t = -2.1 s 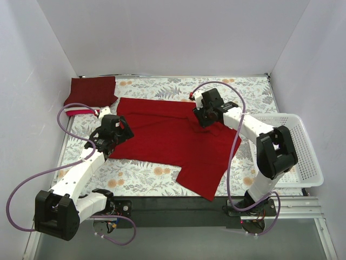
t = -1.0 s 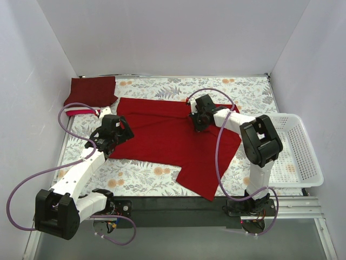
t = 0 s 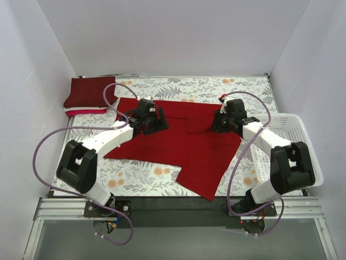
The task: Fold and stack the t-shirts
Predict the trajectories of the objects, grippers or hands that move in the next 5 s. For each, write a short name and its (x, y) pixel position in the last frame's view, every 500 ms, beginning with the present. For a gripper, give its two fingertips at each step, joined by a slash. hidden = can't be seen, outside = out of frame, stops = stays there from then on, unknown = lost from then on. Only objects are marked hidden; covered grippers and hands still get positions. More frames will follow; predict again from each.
red t-shirt: (180, 140) (180, 140) (180, 140) (180, 140) (180, 140) (180, 140) (180, 140) (180, 140) (180, 140) (185, 134) (185, 133)
robot's left gripper: (157, 130)/(168, 126) (179, 127)/(186, 125) (185, 128)/(191, 127) (189, 129)/(192, 129) (190, 129)/(190, 129) (190, 125)/(190, 125) (189, 127)/(190, 127) (172, 111)/(180, 109) (129, 104)/(135, 100) (129, 106)/(135, 102) (125, 102)/(134, 96)
robot's right gripper: (210, 129)/(215, 129) (218, 132)/(222, 133) (216, 133)/(219, 134) (218, 134)/(218, 134) (219, 134)/(219, 134) (222, 136)/(222, 136) (221, 140)/(222, 141) (227, 113)/(230, 114) (229, 113)/(232, 113) (235, 101)/(238, 102) (238, 95)/(244, 96)

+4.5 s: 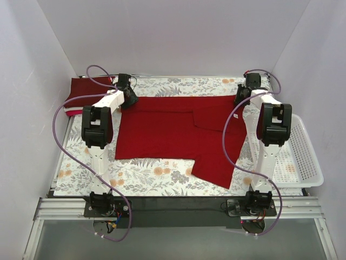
robot's left gripper: (129, 106)/(134, 103) (125, 104)/(134, 99) (121, 139)/(130, 133) (116, 155)/(123, 149) (116, 159)/(123, 153) (119, 157)/(120, 156) (110, 157)/(110, 157) (109, 156)/(109, 156) (109, 156)/(109, 156) (109, 155)/(109, 155) (110, 141)/(110, 141)
robot's right gripper: (235, 102)/(238, 103) (237, 96)/(243, 97) (220, 127)/(229, 127) (217, 144)/(225, 143) (218, 144)/(226, 143) (219, 144)/(228, 143) (225, 149)/(234, 149) (229, 152)/(237, 153) (228, 156)/(235, 157) (232, 156)/(232, 156) (233, 140)/(233, 140)

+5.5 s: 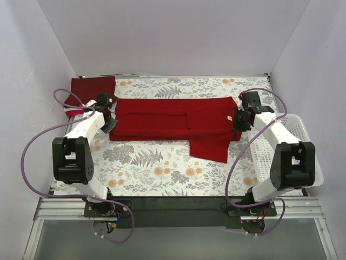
robot's left gripper: (111, 130)/(111, 130) (114, 129)/(114, 129) (114, 129)/(114, 129) (114, 130)/(114, 130) (112, 131)/(112, 131) (108, 130)/(113, 125) (116, 134)/(128, 126) (120, 141)/(132, 134) (120, 142)/(132, 135) (121, 143)/(133, 137) (122, 138)/(132, 132)
robot's right gripper: (234, 130)/(234, 130) (233, 129)/(233, 129) (233, 128)/(233, 128) (233, 124)/(233, 124) (231, 122)/(231, 122) (230, 120)/(237, 121) (209, 140)/(217, 139) (207, 144)/(211, 144) (206, 118)/(206, 118) (212, 99)/(217, 99) (224, 115)/(231, 116)

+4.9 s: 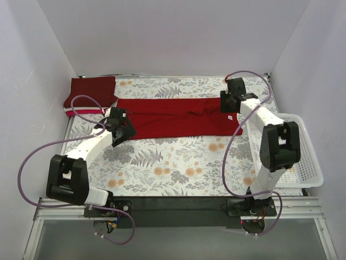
red t-shirt: (176, 118) (176, 118) (174, 121) (172, 124) (172, 124) (169, 132) (170, 145) (172, 151) stops
robot's left gripper: (121, 141)/(133, 135) (123, 131)/(131, 126) (119, 139)/(126, 134) (113, 140)/(123, 133) (127, 119)/(136, 114) (127, 145)/(135, 141) (151, 188)/(158, 182) (164, 140)/(173, 137) (178, 120)/(185, 120) (179, 118)/(186, 119) (181, 117)/(187, 119)
robot's right gripper: (222, 110)/(230, 111) (228, 127)/(233, 128) (229, 130)/(233, 131) (224, 130)/(229, 131) (214, 130)/(218, 131) (213, 122)/(217, 122) (202, 115)/(206, 115) (195, 109)/(199, 109) (190, 110)/(193, 110) (186, 110)/(189, 110) (187, 110)/(187, 110)

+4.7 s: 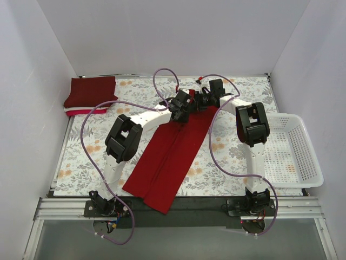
red t-shirt: (172, 151) (172, 151) (172, 151) (172, 151) (172, 151) (172, 151) (172, 151) (172, 151) (177, 144) (184, 134) (184, 134)
robot's left gripper: (179, 118)/(185, 119) (183, 117)/(188, 119) (184, 118)/(187, 119) (184, 118)/(184, 118) (189, 118)/(189, 118) (191, 123)/(191, 123) (193, 126)/(194, 127) (183, 124)/(189, 126) (147, 148)/(152, 146) (151, 150)/(157, 148) (148, 162)/(153, 160)
robot's right gripper: (187, 110)/(187, 110) (187, 110)/(187, 110) (187, 110)/(187, 110) (187, 107)/(187, 107) (194, 100)/(194, 100) (196, 100)/(196, 100) (199, 101)/(201, 100) (198, 105)/(201, 105) (199, 115)/(202, 116) (204, 92)/(208, 93) (207, 104)/(212, 104)

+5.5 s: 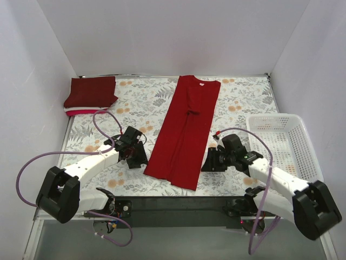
red t-shirt: (184, 134) (184, 134) (184, 134) (183, 141) (181, 144) (180, 135) (180, 130) stops
robot's left gripper: (142, 166)/(148, 164) (143, 172)/(149, 170) (147, 173)/(152, 172) (155, 183)/(155, 183) (162, 195)/(162, 195) (161, 141)/(161, 141) (159, 131)/(159, 131) (156, 134)/(160, 132) (167, 144)/(168, 143) (164, 155)/(164, 154) (161, 160)/(162, 160)
robot's right gripper: (201, 169)/(207, 169) (197, 179)/(204, 181) (190, 183)/(195, 185) (198, 191)/(198, 191) (204, 193)/(204, 193) (204, 141)/(204, 141) (207, 134)/(207, 134) (202, 131)/(206, 131) (191, 143)/(193, 142) (186, 143)/(188, 142) (183, 108)/(186, 107)

